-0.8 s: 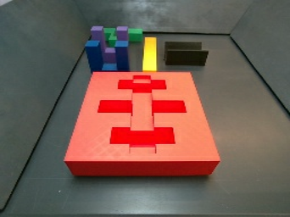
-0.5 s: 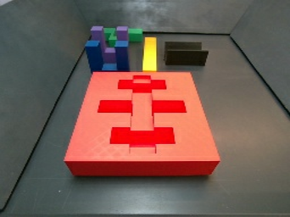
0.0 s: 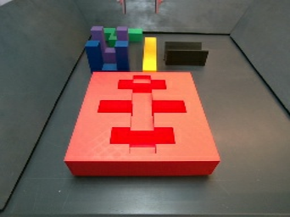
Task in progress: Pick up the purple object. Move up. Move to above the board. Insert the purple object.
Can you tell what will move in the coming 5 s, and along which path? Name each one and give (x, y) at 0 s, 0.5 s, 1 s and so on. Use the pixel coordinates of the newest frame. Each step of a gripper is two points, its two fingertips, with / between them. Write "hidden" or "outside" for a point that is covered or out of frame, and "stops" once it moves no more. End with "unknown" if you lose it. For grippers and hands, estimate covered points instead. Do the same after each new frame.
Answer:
purple U-shaped block: (111, 47) (111, 47) (111, 47) (111, 47) (111, 47) (111, 47) (111, 47) (112, 47) (111, 34) (106, 6) hidden
gripper: (156, 11)/(125, 12) (152, 18)/(122, 19) (144, 23)/(115, 23) (141, 33)/(113, 32) (139, 40)/(111, 39) (132, 40)/(120, 39) (133, 40)/(120, 39) (131, 41)/(118, 40) (132, 31)/(119, 30) outside outside

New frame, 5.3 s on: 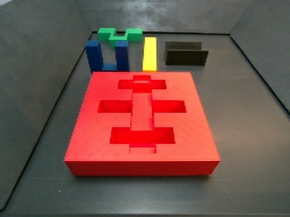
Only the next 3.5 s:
purple U-shaped block: hidden hidden (135, 27) (143, 63) (152, 107) (153, 114) (148, 113) (142, 116)
gripper: outside outside (178, 0)/(145, 1) (197, 75)/(167, 76) (193, 108)/(165, 109) (194, 104)/(166, 105) (183, 105)/(156, 105) (179, 112)/(153, 112)

